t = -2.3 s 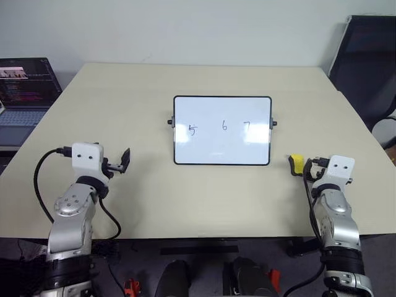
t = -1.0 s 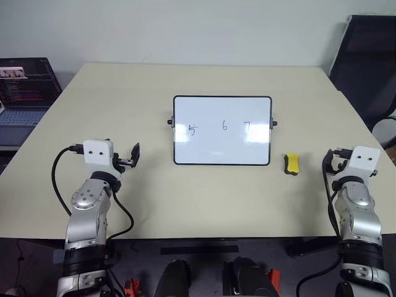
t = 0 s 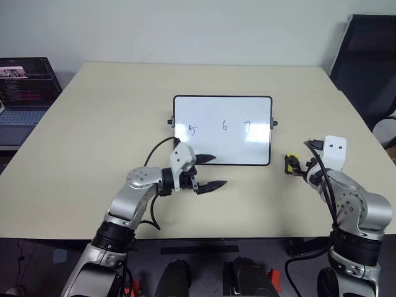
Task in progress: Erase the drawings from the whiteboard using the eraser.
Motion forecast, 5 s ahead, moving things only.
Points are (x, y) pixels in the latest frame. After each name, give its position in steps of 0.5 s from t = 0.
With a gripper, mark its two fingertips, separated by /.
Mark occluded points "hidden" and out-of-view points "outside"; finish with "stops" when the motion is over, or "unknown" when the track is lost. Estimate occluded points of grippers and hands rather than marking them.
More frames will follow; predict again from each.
yellow and black eraser: (292, 164) (293, 163) (293, 163) (298, 149) (303, 132) (308, 116) (280, 113) (254, 112) (258, 135) (255, 125) (251, 119)
left gripper: (216, 157)/(227, 181) (218, 163)/(229, 188) (218, 163)/(228, 187) (213, 157)/(226, 179) (208, 149)/(224, 169) (204, 141)/(222, 159) (205, 132)/(224, 149) (207, 125)/(228, 141) (200, 122)/(221, 139) (199, 122)/(219, 138) (197, 123)/(218, 139)
right gripper: (286, 156)/(317, 151) (284, 157)/(310, 154) (282, 158)/(304, 157) (289, 146)/(306, 145) (294, 132)/(311, 130) (300, 118)/(316, 116) (273, 116)/(288, 113) (247, 114)/(261, 111) (251, 138)/(265, 133) (248, 125)/(263, 122) (243, 119)/(257, 116)

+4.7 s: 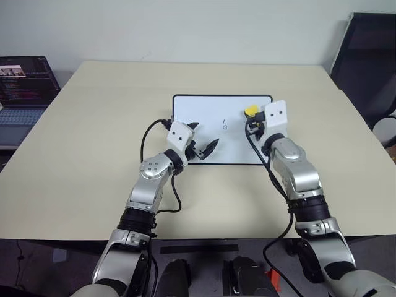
yellow and black eraser: (254, 116) (248, 122) (248, 132) (249, 142) (247, 147) (253, 141) (243, 134) (227, 124) (221, 112) (229, 128) (237, 138)
left gripper: (199, 123)/(219, 139) (196, 124)/(217, 139) (195, 127)/(216, 143) (194, 131)/(215, 146) (192, 133)/(213, 148) (191, 132)/(212, 148) (191, 134)/(212, 149) (190, 137)/(212, 151) (186, 137)/(207, 152) (186, 136)/(207, 150) (183, 135)/(205, 149)
right gripper: (246, 115)/(260, 112) (241, 123)/(255, 119) (242, 134)/(254, 128) (243, 144)/(253, 137) (242, 149)/(251, 141) (247, 143)/(259, 137) (237, 136)/(249, 130) (221, 126)/(233, 120) (216, 115)/(228, 108) (224, 131)/(236, 124) (231, 141)/(243, 135)

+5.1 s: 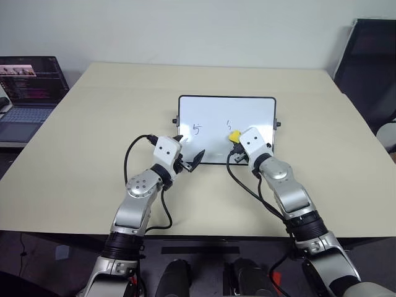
yellow and black eraser: (238, 140) (230, 128) (228, 123) (239, 140) (235, 130) (228, 115) (233, 139) (237, 144) (234, 149) (222, 140) (210, 127)
left gripper: (183, 135)/(205, 149) (182, 136)/(205, 149) (182, 136)/(204, 150) (184, 135)/(207, 149) (186, 133)/(208, 148) (185, 134)/(207, 149) (184, 134)/(206, 149) (184, 135)/(206, 150) (176, 136)/(199, 150) (171, 135)/(194, 148) (168, 135)/(192, 148)
right gripper: (232, 143)/(244, 136) (225, 131)/(237, 125) (222, 126)/(234, 120) (233, 143)/(245, 136) (230, 133)/(242, 126) (222, 118)/(234, 111) (227, 141)/(239, 135) (230, 146)/(243, 140) (228, 151)/(238, 144) (217, 144)/(226, 135) (205, 130)/(214, 122)

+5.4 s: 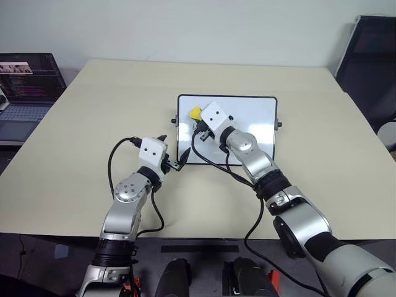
yellow and black eraser: (199, 116) (196, 126) (197, 147) (193, 127) (199, 123) (202, 121) (190, 157) (210, 147) (272, 143) (319, 155) (315, 160)
left gripper: (166, 135)/(191, 147) (163, 134)/(187, 146) (156, 140)/(181, 151) (155, 141)/(180, 152) (156, 141)/(180, 152) (156, 141)/(181, 152) (157, 142)/(181, 153) (163, 137)/(187, 150) (209, 137)/(227, 158) (249, 153)/(259, 180) (250, 152)/(260, 178)
right gripper: (194, 119)/(204, 111) (191, 130)/(200, 121) (193, 152)/(202, 143) (189, 131)/(198, 123) (194, 127)/(204, 119) (197, 125)/(208, 117) (186, 161)/(195, 152) (205, 150)/(215, 142) (265, 144)/(279, 140) (311, 157)/(327, 155) (307, 160)/(323, 158)

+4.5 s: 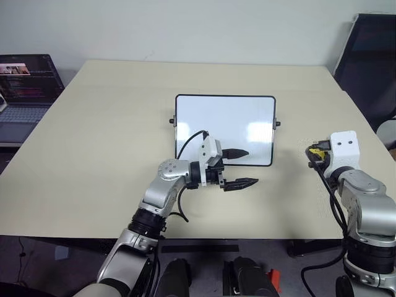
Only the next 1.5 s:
yellow and black eraser: (319, 155) (315, 160) (305, 165) (299, 168)
right gripper: (311, 157)/(327, 155) (307, 160)/(323, 158) (297, 162)/(313, 161) (290, 164)/(309, 162)

